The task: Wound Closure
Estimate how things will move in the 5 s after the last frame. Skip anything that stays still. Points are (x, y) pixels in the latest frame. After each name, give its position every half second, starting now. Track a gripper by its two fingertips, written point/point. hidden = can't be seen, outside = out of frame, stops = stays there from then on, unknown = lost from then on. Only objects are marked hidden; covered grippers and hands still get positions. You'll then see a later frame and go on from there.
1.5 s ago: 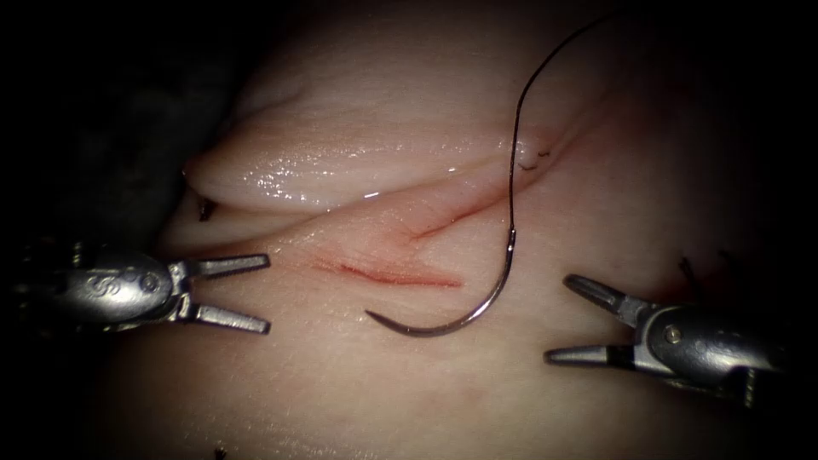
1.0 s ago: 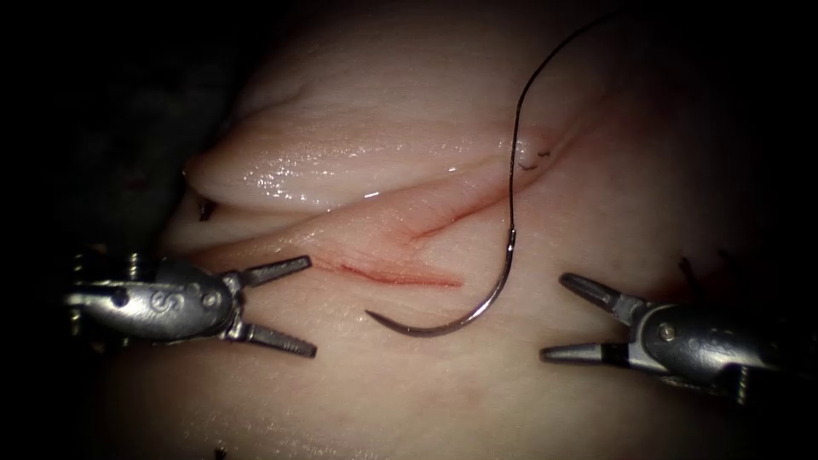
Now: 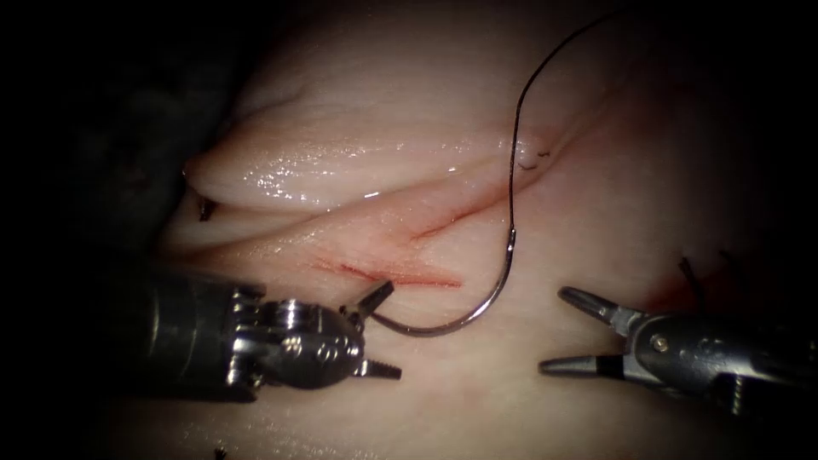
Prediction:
curved suture needle: (461, 305) (453, 304) (445, 303) (473, 297) (499, 300) (508, 305) (509, 307) (517, 306) (532, 302) (529, 292) (480, 275)
black suture thread: (538, 97) (492, 89) (446, 81) (458, 86) (485, 94) (500, 97) (499, 99) (504, 103) (525, 103) (515, 104) (430, 119)
left gripper: (390, 285)/(400, 374) (392, 310)/(397, 369) (394, 336)/(394, 364) (421, 334)/(418, 357) (441, 333)/(438, 356) (448, 336)/(445, 359) (452, 338)/(448, 360) (444, 297)/(453, 374) (411, 235)/(441, 387) (368, 238)/(398, 370) (348, 245)/(368, 338)
right gripper: (559, 293)/(538, 368) (558, 289)/(532, 362) (557, 286)/(526, 356) (559, 283)/(511, 342) (568, 267)/(508, 313) (569, 255)/(505, 294) (551, 253)/(501, 279) (535, 249)/(513, 260) (537, 233)/(521, 247) (515, 208)/(507, 232) (460, 187)/(453, 215)

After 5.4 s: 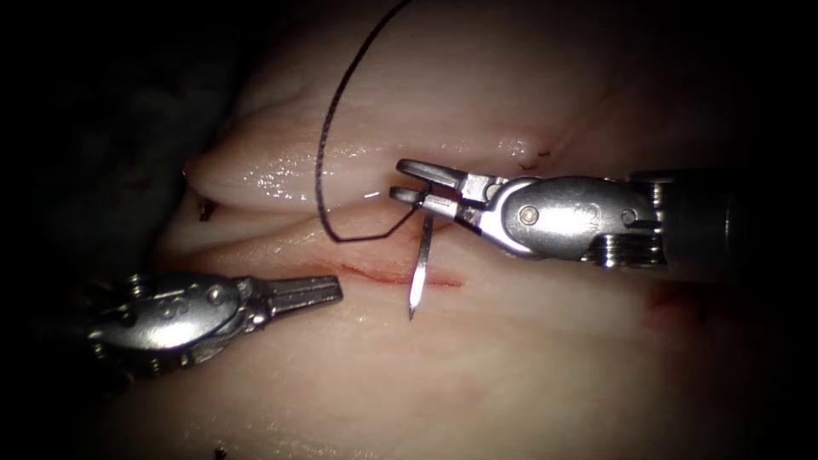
curved suture needle: (422, 250) (410, 215) (392, 215) (390, 216) (383, 224) (358, 262) (385, 271) (371, 274) (358, 277) (363, 296) (357, 313)
black suture thread: (348, 146) (335, 149) (322, 151) (309, 160) (307, 166) (318, 206) (336, 208) (325, 203) (314, 197) (327, 208) (329, 217)
left gripper: (339, 281)/(341, 295) (358, 279)/(360, 290) (364, 295)/(367, 305) (364, 304)/(367, 314) (363, 308)/(366, 318) (331, 305)/(334, 316) (339, 304)/(340, 314) (344, 302)/(346, 312) (350, 300)/(351, 310) (345, 304)/(346, 314) (343, 305)/(344, 317)
right gripper: (397, 165)/(390, 193) (385, 134)/(377, 164) (364, 143)/(357, 169) (360, 151)/(354, 175) (353, 162)/(346, 185) (330, 216)/(323, 234) (364, 221)/(357, 238) (349, 224)/(341, 242) (334, 227)/(325, 247) (343, 252)/(334, 270) (335, 270)/(327, 286)

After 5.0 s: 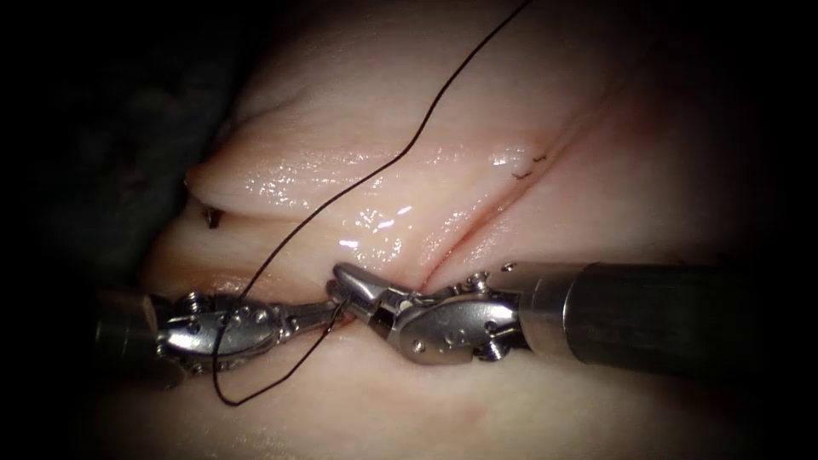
curved suture needle: (357, 313) (357, 317) (359, 324) (371, 328) (404, 306) (416, 295) (413, 290) (404, 280) (397, 272) (388, 270) (378, 300)
black suture thread: (329, 217) (332, 219) (335, 219) (343, 220) (345, 165) (347, 138) (345, 132) (345, 110) (339, 89) (371, 68) (369, 79)
left gripper: (343, 305)/(344, 317) (341, 310)/(343, 320) (340, 306)/(342, 318) (338, 305)/(340, 317) (360, 316)/(362, 325) (394, 339)/(396, 348) (389, 359)/(390, 368) (386, 341)/(387, 350) (372, 316)/(373, 326) (360, 311)/(361, 321) (355, 312)/(357, 323)
right gripper: (335, 270)/(327, 286) (333, 276)/(326, 295) (334, 286)/(333, 304) (350, 291)/(344, 309) (387, 257)/(376, 276) (398, 233)/(386, 253) (389, 222)/(376, 242) (381, 207)/(367, 227) (379, 195)/(364, 214) (376, 198)/(363, 215) (357, 238)/(348, 252)

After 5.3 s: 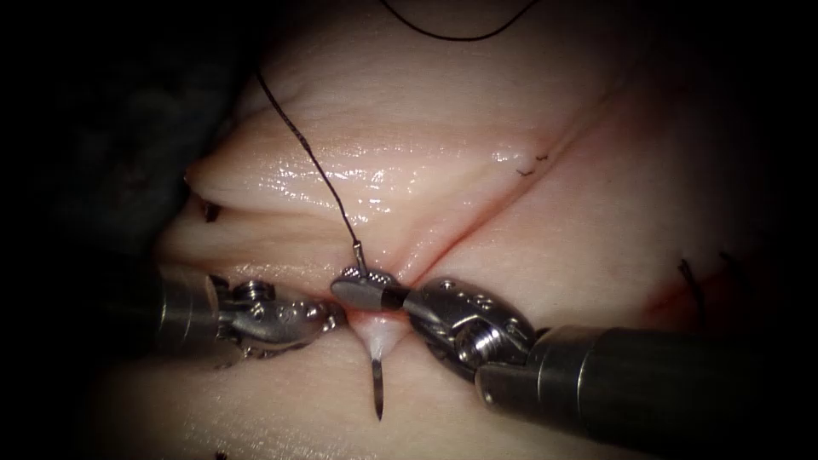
curved suture needle: (372, 328) (394, 301) (396, 291) (396, 289) (393, 286) (388, 310) (390, 379) (395, 340) (401, 328) (411, 326) (429, 340)
black suture thread: (345, 98) (354, 89) (386, 65) (383, 65) (388, 61) (379, 67) (343, 97) (359, 112) (372, 124) (381, 132) (386, 135)
left gripper: (354, 312)/(355, 322) (372, 303)/(374, 319) (396, 304)/(398, 337) (413, 308)/(414, 354) (428, 319)/(425, 354) (430, 360)/(428, 379) (429, 445)/(428, 458) (431, 422)/(431, 451) (436, 406)/(436, 433) (445, 403)/(443, 428) (458, 419)/(454, 442)
right gripper: (340, 272)/(332, 286) (410, 192)/(381, 239) (459, 166)/(434, 213) (464, 178)/(441, 225) (467, 188)/(443, 235) (469, 209)/(450, 245) (467, 235)/(461, 244) (464, 236)/(447, 293) (446, 261)/(436, 309) (423, 288)/(420, 331) (394, 318)/(395, 359)

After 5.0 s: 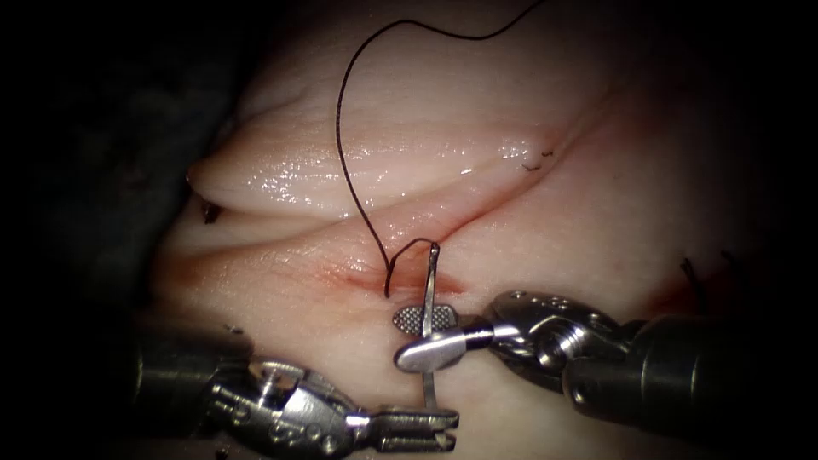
curved suture needle: (429, 340) (421, 344) (433, 342) (436, 347) (452, 340) (471, 322) (463, 322) (450, 323) (442, 307) (415, 279) (387, 270)
black suture thread: (386, 135) (385, 135) (389, 135) (389, 135) (389, 134) (390, 133) (393, 130) (401, 120) (388, 126) (385, 131) (391, 133)
left gripper: (458, 419)/(454, 442) (445, 420)/(441, 445) (464, 422)/(460, 445) (453, 398)/(442, 451) (414, 360)/(402, 424) (383, 338)/(383, 351) (386, 295)/(386, 306) (385, 278)/(383, 286) (385, 292)/(381, 298) (377, 307)/(372, 314) (369, 315)/(364, 322)
right gripper: (394, 318)/(395, 359) (385, 325)/(383, 337) (387, 305)/(389, 342) (403, 308)/(402, 330) (423, 292)/(420, 305) (446, 266)/(443, 280) (441, 264)/(438, 279) (429, 263)/(425, 277) (425, 240)/(421, 257) (405, 205)/(397, 225) (381, 194)/(371, 214)

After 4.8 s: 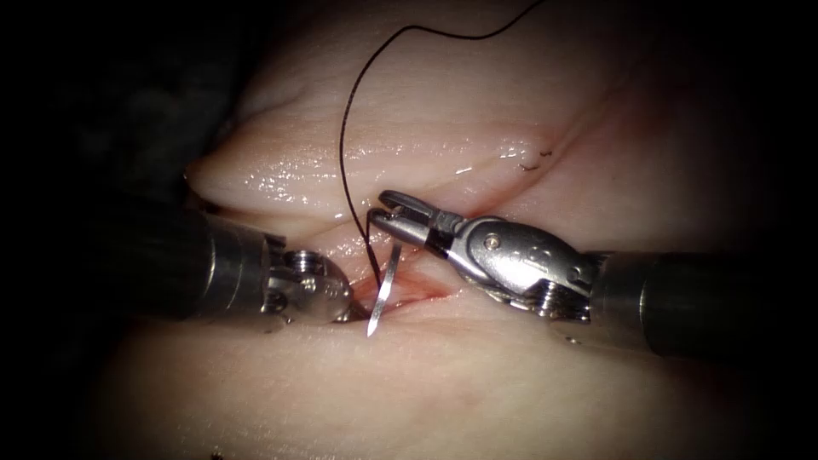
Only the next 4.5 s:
curved suture needle: (389, 272) (386, 267) (383, 269) (380, 277) (383, 265) (385, 256) (385, 251) (385, 254) stops
left gripper: (372, 314)/(367, 321) (366, 316)/(360, 323) (361, 324)/(357, 333) (357, 335)/(355, 348) (367, 339)/(366, 352) (365, 342)/(365, 354) (364, 342)/(364, 354) stops
right gripper: (381, 195)/(371, 216) (382, 191)/(371, 211) (378, 198)/(366, 219) (371, 213)/(359, 235) (374, 205)/(361, 227) (382, 191)/(369, 213) (384, 183)/(371, 204) (380, 185)/(368, 206) stops

